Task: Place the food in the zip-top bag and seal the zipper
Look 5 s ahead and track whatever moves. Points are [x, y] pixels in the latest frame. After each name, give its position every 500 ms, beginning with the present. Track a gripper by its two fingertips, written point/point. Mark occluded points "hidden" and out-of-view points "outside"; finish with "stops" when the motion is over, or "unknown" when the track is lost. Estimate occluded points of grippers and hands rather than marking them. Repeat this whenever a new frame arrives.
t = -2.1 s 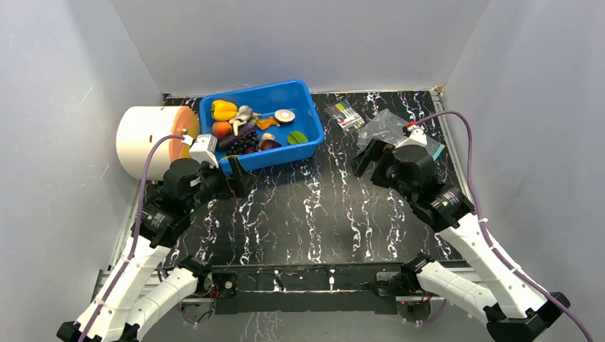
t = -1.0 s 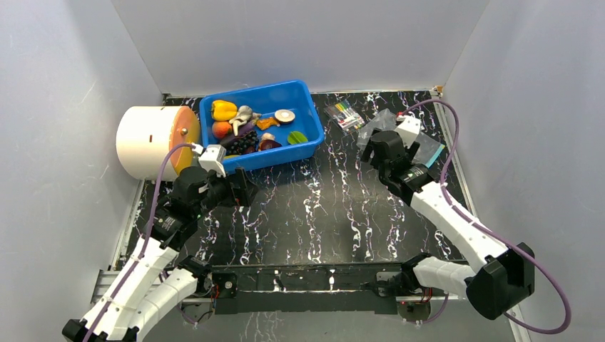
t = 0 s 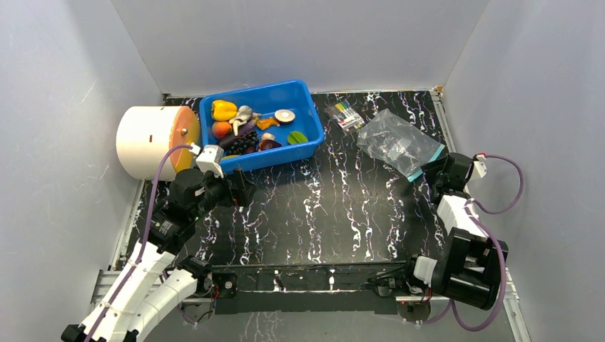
robot's left gripper: [233, 183]/[258, 187] [236, 185]/[260, 190] [237, 185]/[261, 191] [239, 186]/[262, 191] [251, 185]/[271, 190] [267, 176]/[282, 185] [284, 179]/[293, 198] [280, 180]/[291, 200] [262, 180]/[280, 199] [258, 185]/[277, 203] [258, 186]/[276, 204]
robot's right gripper: [426, 165]/[431, 175] [421, 163]/[423, 168] [421, 159]/[421, 159] [421, 158]/[421, 158] [396, 152]/[396, 152] [350, 171]/[350, 171] [320, 182]/[320, 182] [333, 167]/[337, 168] [368, 145]/[379, 151] [409, 138]/[419, 151] [421, 149]/[427, 167]

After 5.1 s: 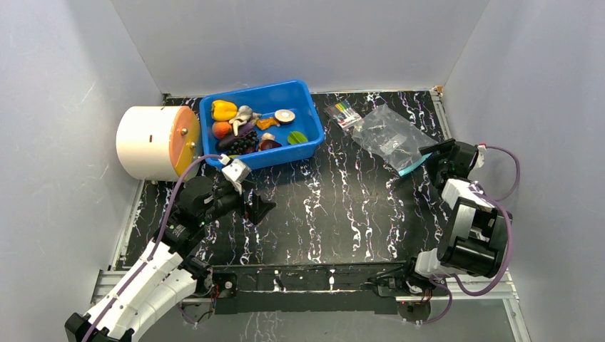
clear zip-top bag with blue zipper: [394, 138] [392, 137] [392, 138] [403, 142] [396, 151] [377, 162] [333, 179] [299, 197] [298, 202] [301, 201] [303, 197]
robot's left gripper: [258, 186]/[276, 204] [258, 186]/[276, 204] [258, 186]/[276, 204] [258, 186]/[276, 204] [261, 186]/[279, 201] [278, 168]/[294, 179] [291, 171]/[303, 188] [300, 177]/[308, 196] [303, 193]/[303, 193] stops
robot's right gripper: [421, 149]/[427, 166] [413, 151]/[416, 162] [410, 154]/[410, 154] [420, 145]/[420, 145] [407, 136]/[407, 136] [374, 147]/[374, 147] [325, 170]/[325, 170] [301, 182]/[301, 182] [300, 183]/[301, 183] [320, 177]/[331, 180] [337, 182]/[347, 185]

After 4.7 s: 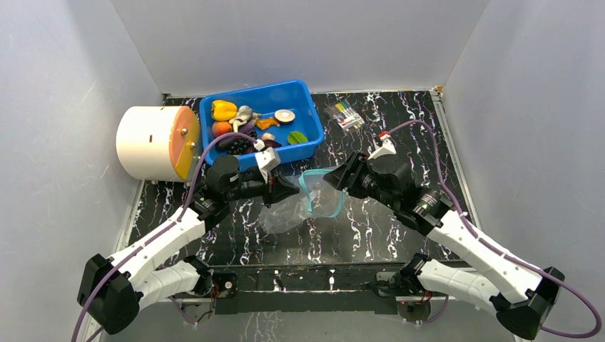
clear zip-top bag with blue zipper: [302, 199] [303, 196] [306, 192] [316, 186] [318, 182] [323, 180] [332, 179] [343, 181] [351, 182] stops
robot's left gripper: [301, 191]/[301, 191] [299, 190]/[299, 190] [298, 189]/[298, 189] [294, 174]/[303, 189] [298, 162]/[311, 175] [298, 163]/[298, 163] [292, 170]/[299, 175] [279, 161]/[300, 174] [264, 153]/[288, 161] [237, 125]/[261, 130] [227, 105]/[245, 124]
robot's right gripper: [326, 177]/[337, 181] [337, 184]/[346, 188] [341, 195]/[341, 195] [346, 172]/[346, 172] [332, 177]/[332, 177] [342, 175]/[342, 175] [347, 174]/[347, 174] [373, 168]/[373, 168] [358, 175]/[358, 175] [338, 181]/[338, 181] [337, 181]/[337, 181]

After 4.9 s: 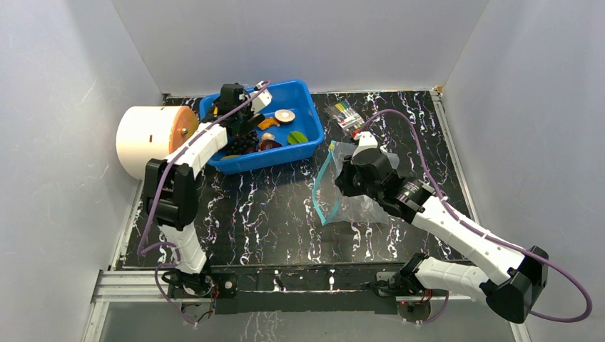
robot's left gripper: [226, 103]/[242, 122] [224, 105]/[233, 126] [223, 100]/[232, 123] [223, 103]/[230, 121] [224, 105]/[231, 120] [231, 107]/[238, 118] [220, 96]/[240, 112] [219, 106]/[242, 114] [215, 109]/[239, 114] [219, 115]/[242, 120] [224, 111]/[243, 115]

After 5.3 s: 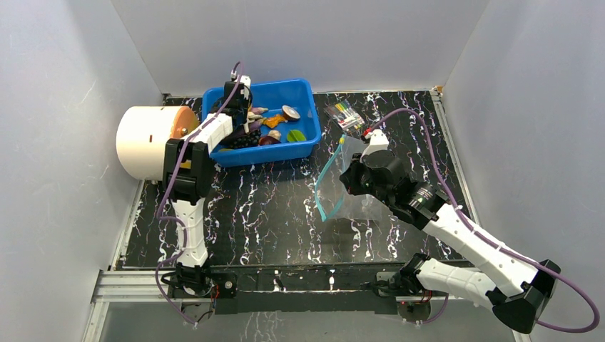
yellow bell pepper: hidden hidden hidden [239, 104] [240, 104] [241, 105] [238, 103] [240, 109] [262, 142] [287, 171] [304, 186]
robot's left gripper: [233, 115]/[238, 116] [237, 113]/[248, 116] [226, 101]/[250, 108] [224, 103]/[246, 111] [227, 104]/[247, 113] [232, 107]/[244, 112] [227, 105]/[241, 110] [232, 119]/[247, 122] [258, 150]/[270, 155] [280, 172]/[287, 179] [303, 192]/[307, 200]
robot's right gripper: [342, 177]/[342, 177] [342, 177]/[342, 177] [342, 177]/[342, 177] [341, 177]/[341, 177] [339, 177]/[339, 177] [339, 177]/[339, 177] [338, 177]/[338, 177] [342, 177]/[342, 177] [339, 179]/[339, 179] [336, 180]/[336, 180] [329, 180]/[329, 180]

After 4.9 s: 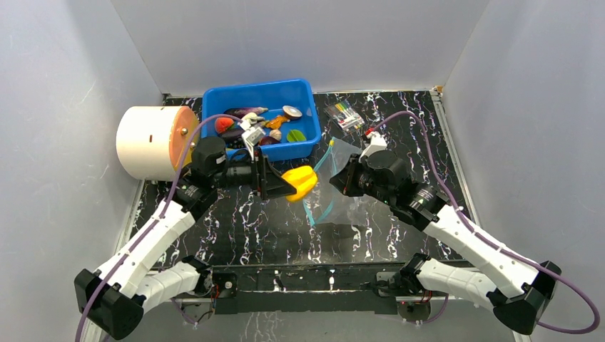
clear zip-top bag with blue zipper: [344, 183] [342, 183] [335, 183] [331, 193] [329, 197] [326, 197] [326, 197] [322, 199] [321, 199] [331, 192] [328, 192]
yellow bell pepper: [300, 183] [320, 194] [315, 193] [309, 191] [313, 201] [340, 222] [341, 221] [333, 220] [332, 218] [347, 214] [339, 214]
robot's left gripper: [292, 184]/[297, 191] [312, 195]/[316, 203] [305, 194]/[313, 201] [301, 189]/[311, 195] [300, 191]/[313, 198] [286, 187]/[302, 197] [300, 192]/[300, 192] [298, 187]/[309, 198] [311, 194]/[311, 194] [314, 191]/[314, 191] [315, 185]/[315, 185]
robot's right gripper: [331, 180]/[331, 180] [329, 179]/[329, 179] [329, 179]/[329, 179] [318, 189]/[318, 189] [317, 188]/[317, 188] [323, 192]/[323, 192] [325, 190]/[325, 190] [330, 184]/[330, 184] [337, 185]/[337, 185] [342, 183]/[348, 183] [332, 171]/[342, 172]

